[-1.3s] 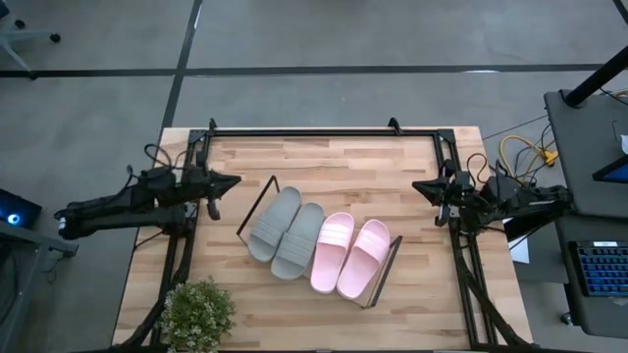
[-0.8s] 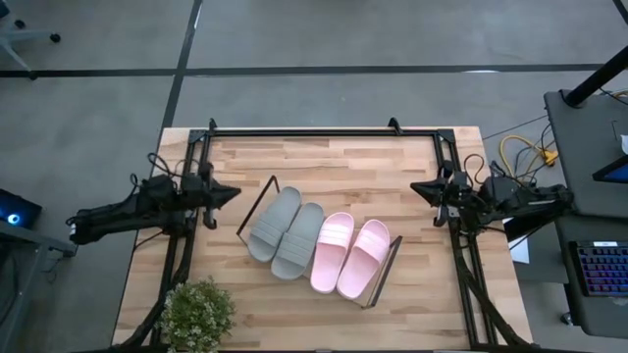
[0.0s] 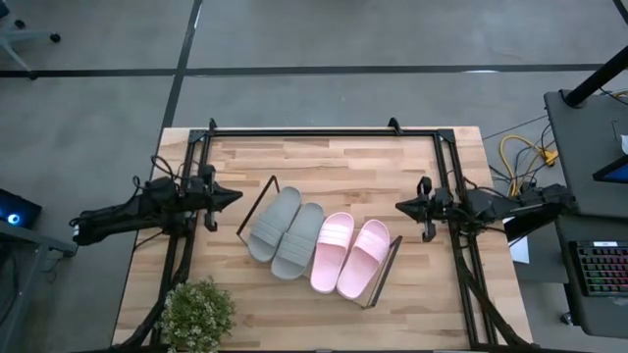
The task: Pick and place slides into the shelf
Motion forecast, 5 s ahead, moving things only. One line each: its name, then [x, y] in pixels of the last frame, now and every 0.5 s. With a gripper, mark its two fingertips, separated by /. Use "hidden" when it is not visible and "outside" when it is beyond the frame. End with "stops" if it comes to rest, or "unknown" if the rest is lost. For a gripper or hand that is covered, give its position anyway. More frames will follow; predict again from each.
robot's left gripper: [243, 195]/[243, 195] [246, 198]/[246, 198] [248, 203]/[248, 203] stops

